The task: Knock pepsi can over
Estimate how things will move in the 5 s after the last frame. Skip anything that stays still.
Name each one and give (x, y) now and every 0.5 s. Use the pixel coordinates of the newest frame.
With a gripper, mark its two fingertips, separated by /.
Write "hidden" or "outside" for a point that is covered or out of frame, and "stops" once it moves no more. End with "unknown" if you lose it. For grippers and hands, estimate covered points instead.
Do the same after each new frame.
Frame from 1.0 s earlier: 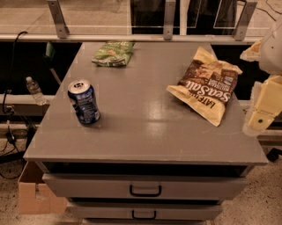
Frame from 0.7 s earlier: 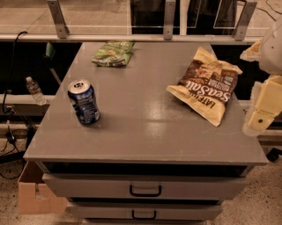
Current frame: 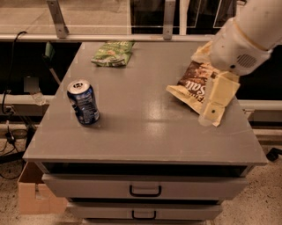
blue Pepsi can: (84, 102) (84, 102) (84, 102) (84, 102) (84, 102) (84, 104) (83, 106) (89, 102) (105, 88) (121, 79) (139, 73)
robot gripper with yellow fingers: (204, 122)/(193, 58) (164, 120)/(152, 62) (139, 119)/(128, 66) (120, 120)/(112, 71) (107, 122)/(100, 76) (96, 120)/(93, 82) (85, 118)/(85, 89) (83, 112)/(85, 89) (99, 98)/(102, 75) (118, 91)/(118, 68) (136, 86)/(133, 62)

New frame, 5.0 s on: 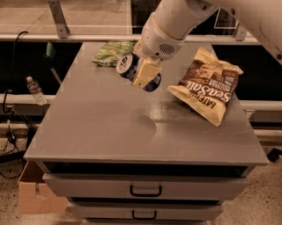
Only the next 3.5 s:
blue Pepsi can: (139, 73) (141, 74) (138, 80) (132, 88) (126, 96) (116, 105) (114, 104) (114, 103)
robot gripper with yellow fingers: (136, 86)/(133, 62) (140, 89)/(137, 64) (137, 95)/(135, 70) (132, 103)/(130, 77) (127, 110)/(126, 84) (128, 120)/(124, 75) (138, 113)/(127, 63) (149, 105)/(130, 52)

